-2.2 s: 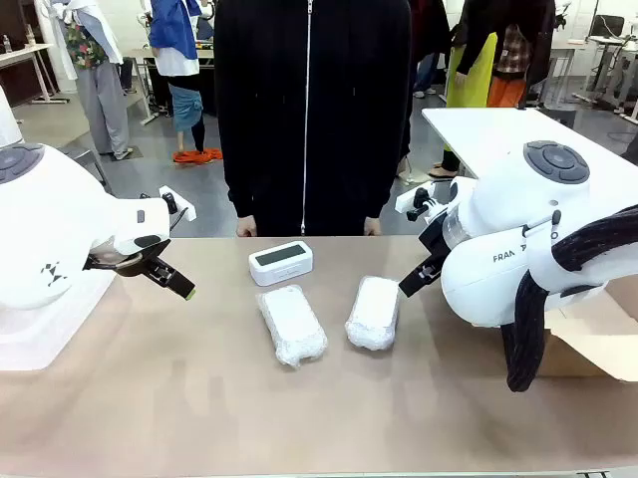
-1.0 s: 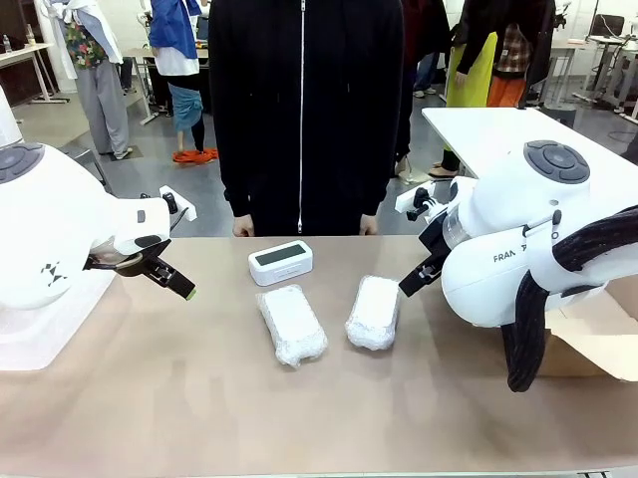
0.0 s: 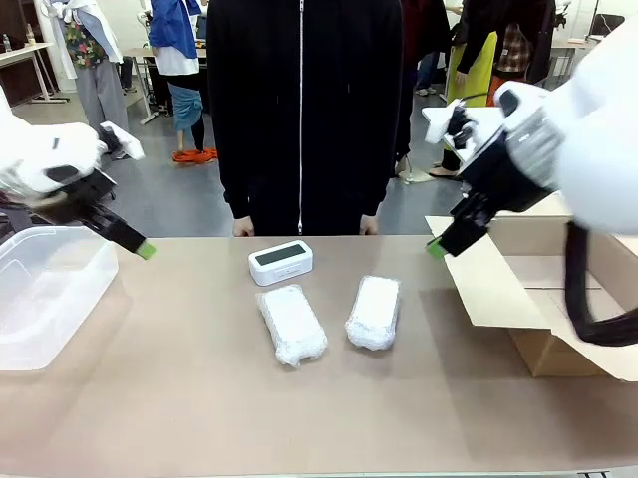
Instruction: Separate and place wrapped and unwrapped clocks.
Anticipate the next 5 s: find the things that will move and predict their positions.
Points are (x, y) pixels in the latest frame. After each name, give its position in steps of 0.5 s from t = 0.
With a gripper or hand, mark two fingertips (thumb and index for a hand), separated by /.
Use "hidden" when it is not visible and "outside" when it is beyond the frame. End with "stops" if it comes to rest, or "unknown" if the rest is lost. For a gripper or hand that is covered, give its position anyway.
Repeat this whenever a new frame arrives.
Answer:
hand on the left: (251, 238)/(245, 245) (251, 238)/(245, 245) (250, 238)/(244, 245) (250, 237)/(242, 242) (250, 208)/(239, 215) (272, 193)/(265, 218) (280, 197)/(274, 225) stops
robot's left gripper: (151, 255)/(121, 233) (90, 214)/(69, 189) (79, 212)/(63, 186) (68, 216)/(55, 189) (64, 220)/(52, 192) (63, 219)/(50, 191) (63, 219)/(50, 191) (63, 219)/(51, 191) (63, 219)/(51, 191) (86, 205)/(75, 175) (204, 172)/(192, 150)
robot's right gripper: (455, 219)/(431, 253) (478, 193)/(464, 230) (492, 193)/(482, 226) (499, 194)/(491, 227) stops

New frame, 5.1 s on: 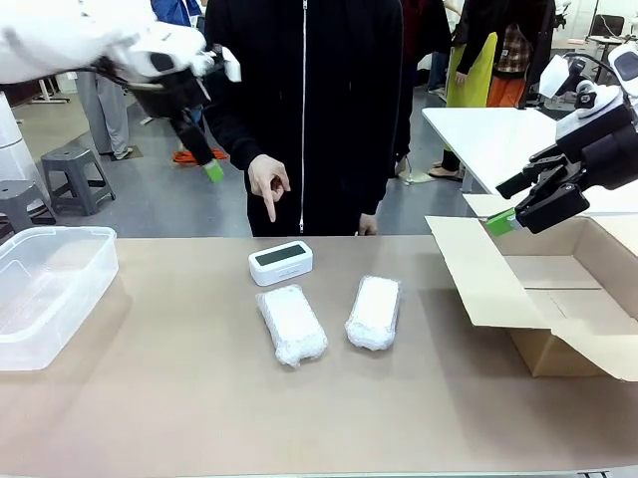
white digital clock: (280, 262) (280, 262) (280, 262) (280, 262) (280, 262) (280, 262) (280, 262) (280, 262) (279, 262) (279, 260) (275, 242)
hand on the left: (278, 193)/(273, 221) (278, 195)/(274, 222) (279, 197)/(275, 224) (278, 197)/(274, 225) (277, 197)/(273, 224) (277, 197)/(273, 224) (277, 197)/(273, 224) (277, 197)/(273, 224) (276, 197)/(272, 224) (273, 196)/(269, 222) (262, 202)/(257, 222)
robot's left gripper: (219, 178)/(206, 156) (254, 222)/(242, 199) (266, 241)/(253, 219) (268, 242)/(256, 220) (284, 256)/(272, 237) (290, 258)/(278, 239) (290, 265)/(278, 247) (291, 270)/(279, 253) (289, 274)/(279, 259) (287, 273)/(276, 260) (286, 254)/(274, 241)

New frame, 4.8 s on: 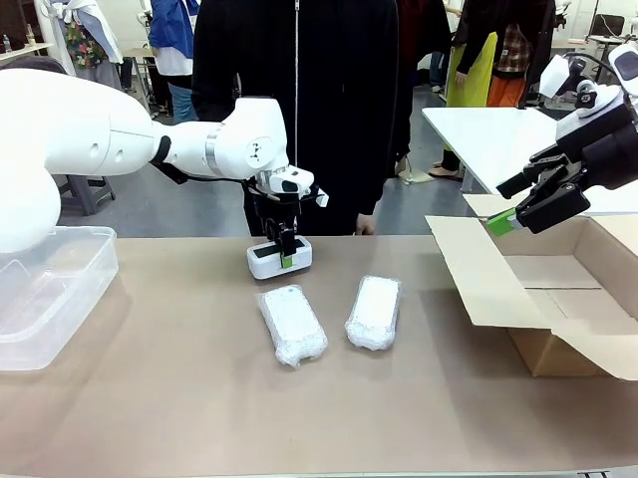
white digital clock: (279, 257) (269, 220) (242, 202) (230, 204) (231, 202) (227, 203) (168, 211) (41, 231) (32, 261) (35, 258) (28, 267)
hand on the left: (269, 193)/(265, 218) (251, 216)/(244, 227) (246, 234)/(239, 238) stops
robot's left gripper: (287, 267)/(277, 254) (280, 234)/(267, 220) (252, 214)/(239, 194) (242, 222)/(229, 198) (244, 219)/(231, 195) (244, 219)/(231, 195) (189, 208)/(165, 194) (65, 234)/(30, 239) (65, 258)/(30, 265) (63, 258)/(29, 258) (53, 266)/(17, 266)

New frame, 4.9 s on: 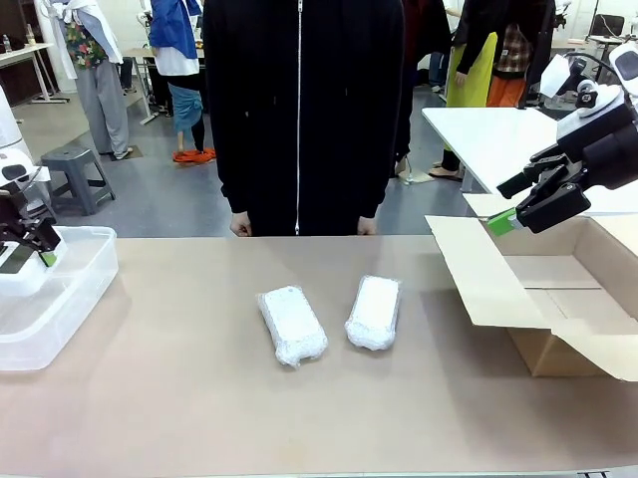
white digital clock: (26, 264) (37, 278) (57, 292) stops
robot's left gripper: (52, 264)/(17, 263) (62, 270)/(25, 271) (69, 266)/(27, 269) (63, 254)/(20, 259) (21, 211)/outside outside outside outside outside (25, 151)/outside (158, 129)/(120, 119)

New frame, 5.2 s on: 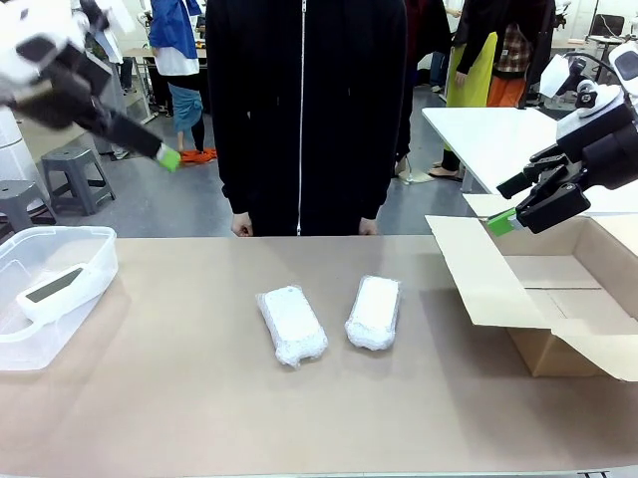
hand on the left: (251, 234)/(244, 238) (251, 234)/(244, 238) (251, 234)/(244, 238) (256, 234)/(248, 238) (264, 235)/(257, 238) (266, 233)/(260, 237) (258, 233)/(252, 237) (250, 234)/(244, 237) stops
hand on the right: (360, 236)/(366, 243) (360, 236)/(366, 243) (360, 220)/(369, 227) (336, 196)/(345, 212) (303, 197)/(306, 229) (303, 199)/(309, 233) (300, 200)/(308, 236) (294, 201)/(304, 237) stops
robot's left gripper: (175, 168)/(142, 152) (160, 223)/(139, 204) (152, 215)/(133, 195) stops
robot's right gripper: (503, 194)/(493, 227) (503, 194)/(493, 227) (503, 194)/(493, 227) (503, 194)/(493, 227) (503, 194)/(493, 227) (503, 194)/(493, 227) (503, 194)/(493, 227) (471, 181)/(458, 206) (315, 210)/(274, 215) (318, 243)/(273, 249) (318, 250)/(273, 257)

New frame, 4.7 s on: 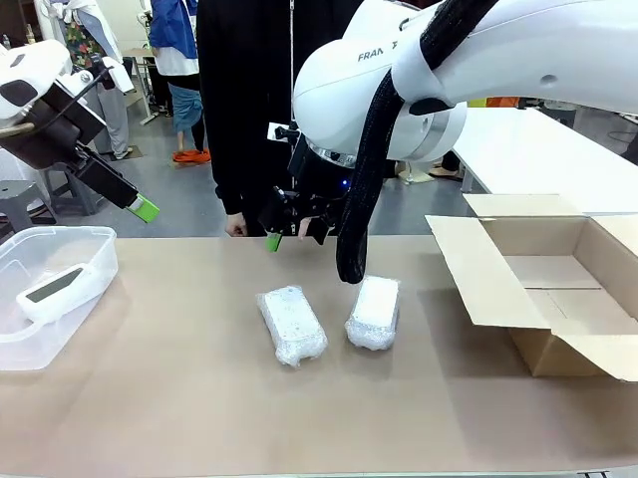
bubble-wrapped clock: (292, 325) (292, 325) (292, 325) (293, 326) (293, 326) (293, 323) (294, 315) (295, 308) (299, 278) (321, 237) (335, 228)
hand on the right: (291, 203)/(300, 239) (291, 203)/(300, 239) outside outside outside outside outside outside outside (365, 233)/(371, 238) (366, 234)/(372, 240)
robot's right gripper: (317, 241)/(272, 247) (319, 272)/(274, 283) (313, 304)/(271, 319) (314, 309)/(271, 324) (312, 309)/(270, 323) (310, 313)/(268, 326) (303, 320)/(277, 328) (310, 317)/(275, 328) (313, 266)/(273, 275) (342, 220)/(293, 232) (354, 219)/(307, 230)

